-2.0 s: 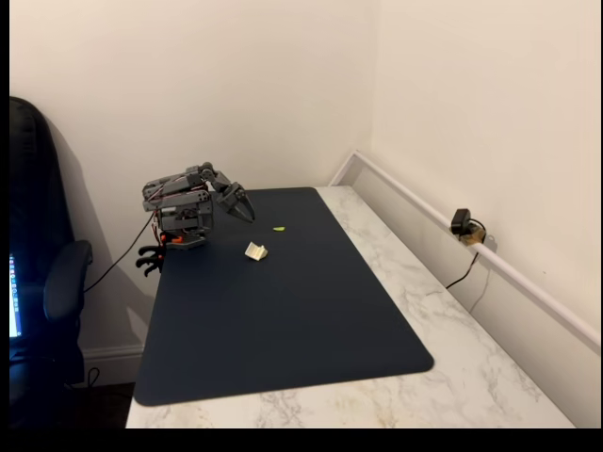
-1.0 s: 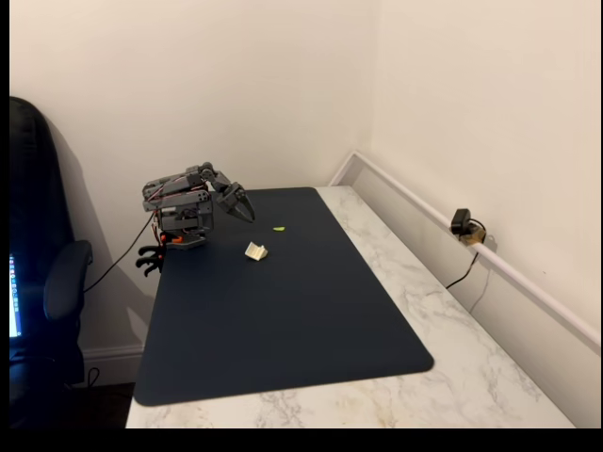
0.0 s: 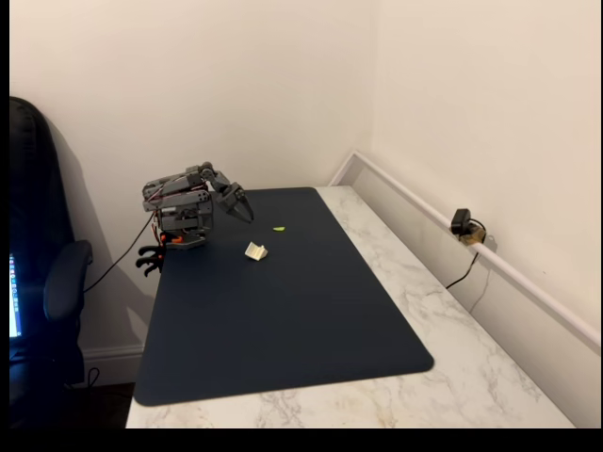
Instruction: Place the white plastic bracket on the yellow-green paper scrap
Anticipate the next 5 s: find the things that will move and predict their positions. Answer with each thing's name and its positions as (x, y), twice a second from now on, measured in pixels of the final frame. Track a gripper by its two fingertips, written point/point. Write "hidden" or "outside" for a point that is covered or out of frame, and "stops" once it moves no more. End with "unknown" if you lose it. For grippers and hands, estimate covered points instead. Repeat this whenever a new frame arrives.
white plastic bracket: (256, 251) (256, 251) (256, 251) (256, 251) (256, 251) (256, 251) (256, 251) (256, 251) (256, 251) (251, 251) (259, 239)
robot gripper: (251, 222)/(253, 219) (252, 201)/(255, 199) (256, 206)/(260, 205) (258, 220)/(266, 219) (253, 231)/(280, 232) (243, 242)/(276, 240) (244, 245)/(277, 243) (245, 249)/(277, 247) (244, 251)/(271, 250) (243, 252)/(262, 252) (253, 241)/(268, 238)

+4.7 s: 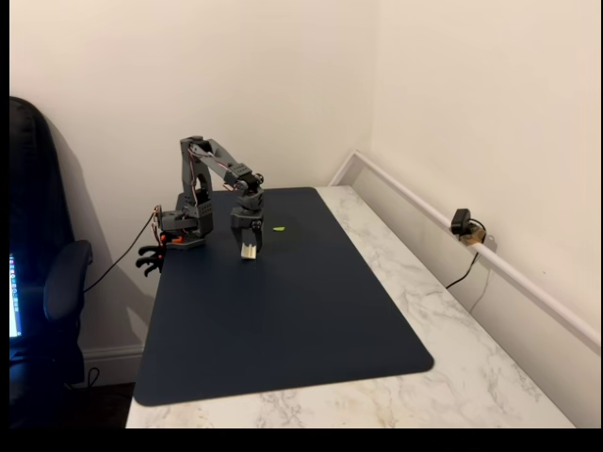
white plastic bracket: (249, 251) (265, 230) (279, 212) (281, 216) (284, 218) (285, 224) stops
robot gripper: (243, 252)/(258, 252) (260, 234)/(274, 229) (275, 218)/(286, 209) (275, 222)/(286, 216) (278, 223)/(289, 216) (274, 226)/(289, 220) (270, 223)/(282, 218) (266, 218)/(273, 215) (262, 214)/(264, 211) (256, 219)/(259, 217) (252, 223)/(254, 220)

